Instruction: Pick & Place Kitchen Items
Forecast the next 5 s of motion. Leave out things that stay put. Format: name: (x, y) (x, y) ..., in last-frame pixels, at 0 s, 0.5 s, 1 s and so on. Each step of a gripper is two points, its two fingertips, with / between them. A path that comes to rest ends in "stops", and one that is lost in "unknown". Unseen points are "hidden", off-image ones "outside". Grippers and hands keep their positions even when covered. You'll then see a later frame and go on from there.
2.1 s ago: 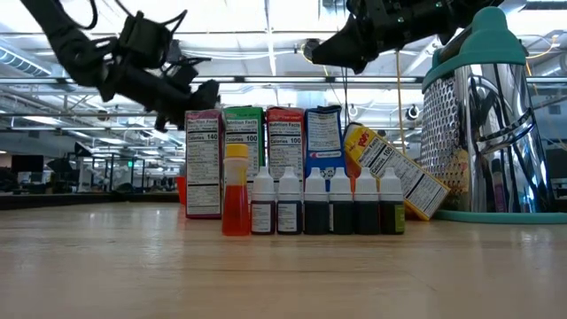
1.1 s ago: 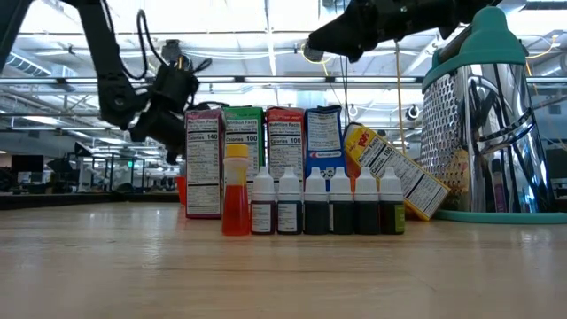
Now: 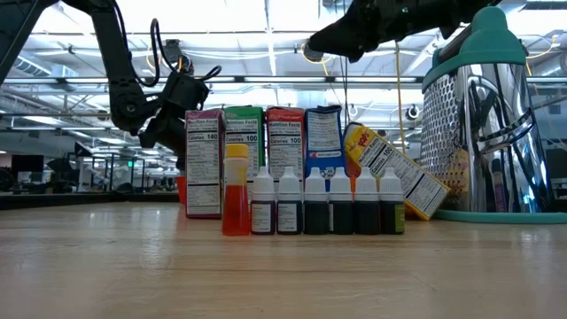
robot's left gripper: (231, 170)/(247, 169) (237, 136)/(249, 133) (241, 111)/(249, 106) (244, 108)/(251, 102) (244, 109)/(251, 103) (242, 112)/(250, 106) (242, 114)/(249, 108) stops
robot's right gripper: (311, 40)/(310, 45) (313, 44)/(312, 50) (327, 54)/(325, 60) (332, 75)/(329, 81) (355, 108)/(351, 112) (359, 119)/(355, 123) (353, 130)/(350, 131) (357, 130)/(352, 132) (357, 131)/(352, 133) (358, 136)/(350, 138) (366, 155)/(356, 155)

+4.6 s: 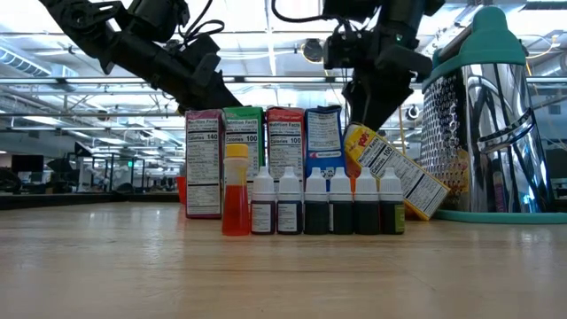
yellow cereal box: (395, 171) (396, 175) (397, 178) (396, 185) (394, 194) (393, 199) (393, 199) (392, 199) (391, 199) (390, 199) (383, 175)
maroon cereal box: (205, 164) (204, 164) (202, 164) (198, 164) (190, 164) (186, 164) stops
green cereal box: (243, 163) (242, 163) (241, 163) (236, 163) (228, 163) (223, 163) stops
red cereal box: (286, 163) (285, 163) (283, 163) (278, 163) (270, 163) (266, 163) stops
blue carton: (326, 163) (325, 163) (323, 162) (318, 162) (310, 162) (306, 161) stops
robot's right gripper: (360, 141)/(352, 143) (366, 155)/(355, 155) (369, 153)/(357, 156) (374, 163)/(361, 167) (373, 176)/(369, 177) (368, 173)/(362, 173) (364, 174)/(358, 174) (367, 184)/(360, 185) (363, 194)/(355, 194) (361, 198)/(361, 198) (357, 162)/(357, 162)

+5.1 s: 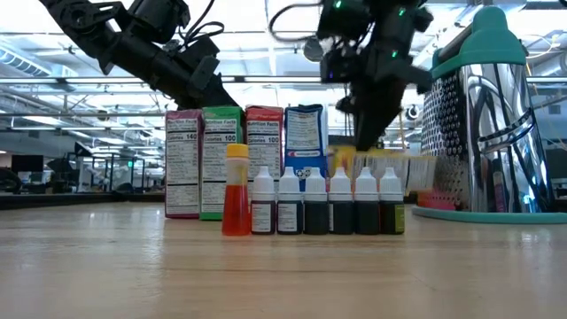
yellow cereal box: (382, 169) (353, 102) (313, 44) (292, 21) (291, 24) (294, 29) (294, 37) (288, 43) (285, 48) (276, 65) (265, 93)
robot's left gripper: (239, 119)/(246, 115) (239, 119)/(246, 114) (252, 92)/(258, 82) (258, 47)/(264, 31) (257, 31)/(263, 13) (282, 32)/(291, 15) (279, 32)/(292, 7) (270, 42)/(285, 23) (275, 37)/(279, 33) (269, 51)/(273, 47) (260, 89)/(265, 87)
robot's right gripper: (356, 148)/(356, 149) (338, 86)/(338, 86) (313, 32)/(313, 32) (302, 13)/(302, 13) (302, 17)/(302, 17) (307, 25)/(307, 25) (308, 27)/(308, 27) (296, 34)/(296, 34) (298, 38)/(298, 38) (304, 48)/(307, 48) (310, 46)/(314, 47)

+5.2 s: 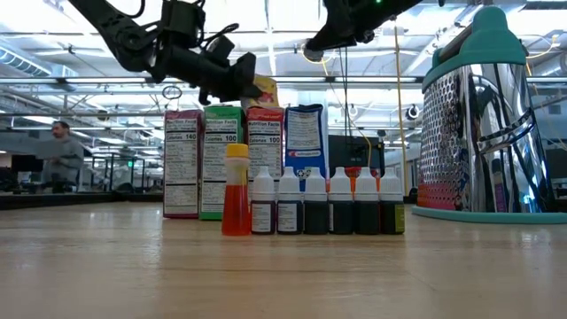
yellow cereal box: (261, 105) (256, 120) hidden hidden hidden hidden hidden hidden hidden hidden hidden
robot's left gripper: (258, 95)/(262, 93) (254, 112)/(258, 111) (267, 132)/(270, 131) (267, 144)/(270, 145) (265, 146)/(268, 146) (261, 146)/(269, 147) (259, 130)/(268, 129) (255, 103)/(262, 96) (248, 70)/(252, 55) (212, 77)/(219, 60) (169, 72)/(178, 52)

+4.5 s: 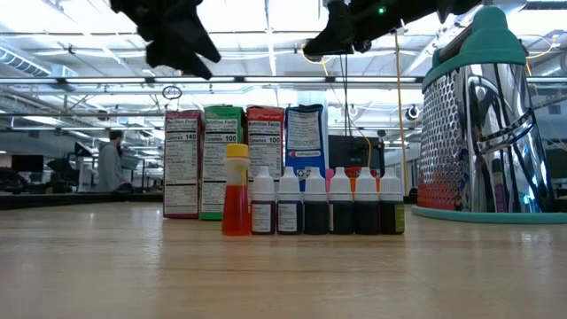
maroon cereal box: (183, 164) (183, 164) (183, 164) (183, 164) (184, 164) (189, 165) (193, 166) stops
robot's left gripper: (212, 77)/(219, 60) (169, 72)/(178, 52) (155, 101)/(164, 88) (153, 145)/(169, 144) (166, 134)/(186, 132) (174, 135)/(192, 134) (185, 136)/(185, 136) (177, 97)/(180, 96) (190, 83)/(200, 73) (212, 76)/(205, 80) (202, 88)/(220, 78)

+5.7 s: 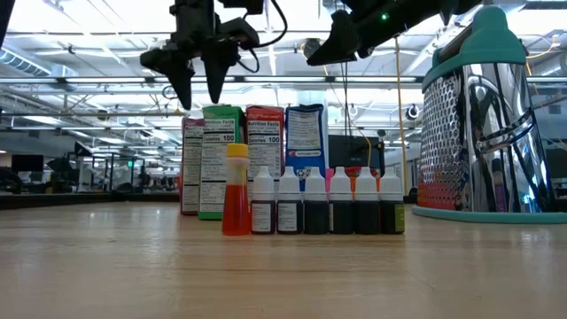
maroon cereal box: (198, 167) (199, 167) (201, 164) (199, 156) (197, 149) (213, 141) (241, 133) hidden hidden hidden hidden
robot's left gripper: (184, 111)/(210, 104) (174, 119)/(201, 116) (181, 131)/(209, 126) (191, 143)/(207, 139) (199, 127)/(199, 127) (209, 91)/(209, 91) (249, 84)/(249, 84) (258, 115)/(258, 115) (252, 131)/(252, 130) (250, 131)/(251, 131) (242, 137)/(247, 134)

